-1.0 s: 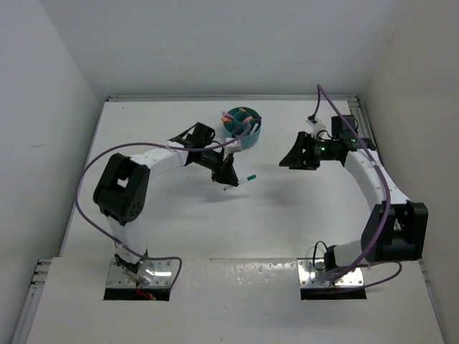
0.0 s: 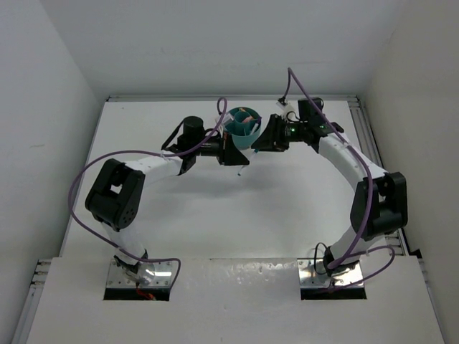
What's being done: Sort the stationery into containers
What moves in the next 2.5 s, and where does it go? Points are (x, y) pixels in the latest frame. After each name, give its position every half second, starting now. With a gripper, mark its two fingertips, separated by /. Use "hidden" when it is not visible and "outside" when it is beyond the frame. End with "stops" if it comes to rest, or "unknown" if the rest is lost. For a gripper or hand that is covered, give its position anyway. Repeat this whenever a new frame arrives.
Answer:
white marker with teal cap: (248, 161) (251, 150) (257, 132) (262, 118) (256, 124) (254, 126)
left gripper: (250, 163)/(248, 161) (250, 165)/(249, 161) (227, 153)/(223, 152) (206, 142)/(200, 145) (200, 144)/(194, 147) (186, 141)/(176, 152)
right gripper: (251, 147)/(255, 150) (250, 140)/(254, 142) (258, 121)/(263, 124) (264, 105)/(269, 109) (256, 111)/(265, 116) (290, 118)/(303, 125)

